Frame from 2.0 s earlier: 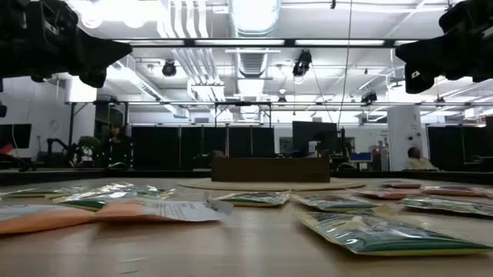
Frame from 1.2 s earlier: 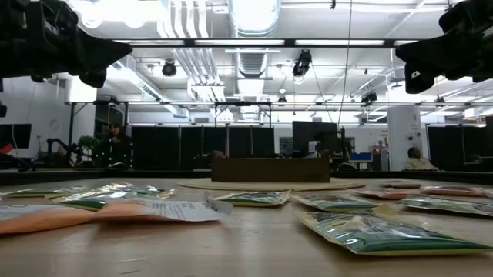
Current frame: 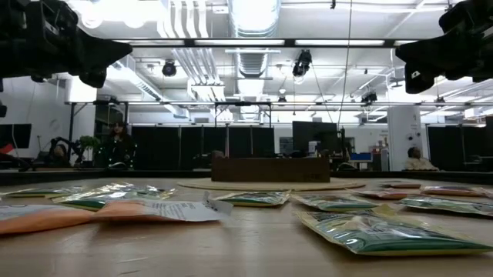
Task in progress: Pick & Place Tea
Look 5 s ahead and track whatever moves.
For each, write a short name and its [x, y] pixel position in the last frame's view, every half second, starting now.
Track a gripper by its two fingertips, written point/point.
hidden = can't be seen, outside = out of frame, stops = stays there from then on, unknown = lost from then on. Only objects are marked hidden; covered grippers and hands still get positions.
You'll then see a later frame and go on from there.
robot's right gripper: [398, 51]/[396, 52] [400, 28]/[398, 29] [398, 5]/[397, 7] outside outside outside outside outside [362, 37]/[362, 38] [358, 53]/[355, 58] [359, 69]/[355, 73]

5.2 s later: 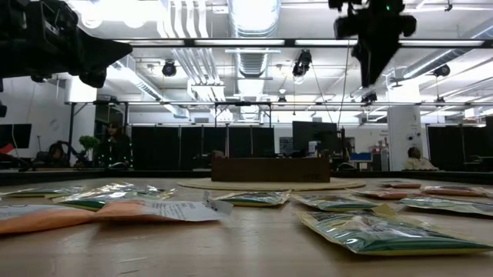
red tea packet: [400, 185] [400, 185] [400, 185] [399, 185] [396, 184] [392, 183] [384, 176] [356, 141] [331, 124] [312, 130] [305, 140]
robot's right gripper: [371, 86]/[365, 89] [379, 123]/[371, 125] [395, 150]/[383, 152] [392, 174]/[380, 175] [394, 180]/[382, 179] [395, 187]/[383, 186] [384, 187]/[383, 187] [366, 153]/[366, 153] [321, 115]/[321, 115] [307, 126]/[307, 126] [304, 138]/[304, 138]

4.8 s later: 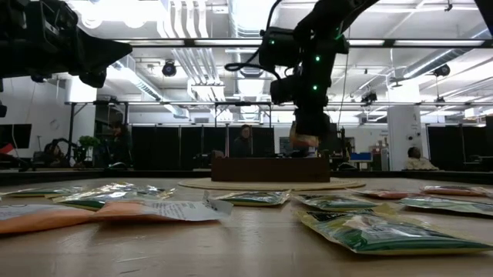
red tea packet: [304, 136] [306, 146] [307, 155] [306, 157] stops
red tea packet: [383, 194] [383, 194] [383, 194] [383, 194] [383, 194] [383, 194] [383, 194] [383, 194] [383, 193] [379, 191] [362, 178]
robot's right gripper: [303, 131]/[303, 131] [304, 140]/[304, 140] [305, 145]/[304, 142] [307, 132]/[306, 125] [337, 111]/[336, 107] [365, 119]/[358, 120] [369, 145]/[355, 147] [382, 180]/[365, 179] [382, 192]/[365, 189] [379, 195]/[364, 192] [370, 193]/[369, 193]

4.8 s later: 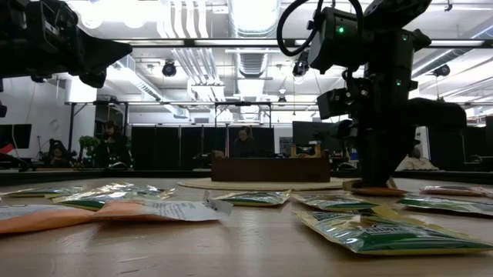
red tea packet: [374, 189] [344, 163] [307, 134] [307, 139] [308, 143] [308, 148] [306, 154] [305, 156] [305, 159] stops
robot's right gripper: [372, 194]/[368, 193] [339, 153]/[339, 153] [307, 118]/[307, 118] [305, 128]/[305, 128] [309, 137]/[309, 137] [306, 137]/[306, 137] [303, 145]/[303, 145] [302, 142]/[302, 142] [304, 146]/[303, 140] [303, 121]/[303, 115] [342, 122]/[340, 117]

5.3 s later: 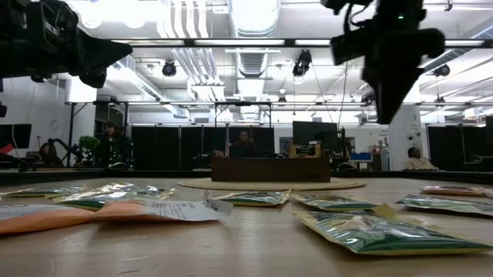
red tea packet: [453, 191] [453, 191] [453, 191] [453, 190] [453, 188] [452, 187] [401, 147] [348, 120] [317, 118] [309, 129] [308, 141]
robot's right gripper: [385, 124]/[381, 123] [443, 122]/[437, 128] [454, 156]/[448, 160] [449, 178]/[446, 179] [453, 197]/[449, 194] [449, 195]/[449, 195] [393, 149]/[393, 149] [326, 101]/[326, 101] [309, 108]/[309, 108] [303, 123]/[303, 123] [306, 132]/[306, 132]

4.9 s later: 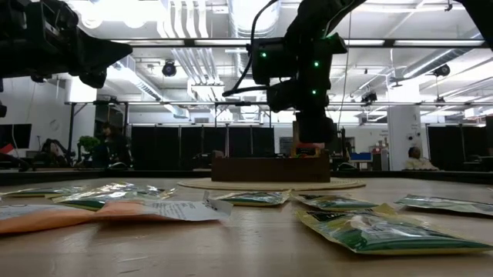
red tea packet: [308, 140] [308, 144] [308, 148] [306, 150] [306, 151] [305, 158] stops
robot's right gripper: [306, 131]/[306, 131] [307, 135]/[307, 135] [302, 136]/[302, 136] [302, 137]/[302, 137] [302, 138]/[302, 137] [303, 140]/[302, 135] [304, 122]/[303, 117] [329, 110]/[329, 107] [378, 123]/[375, 120] [451, 115]/[445, 118] outside

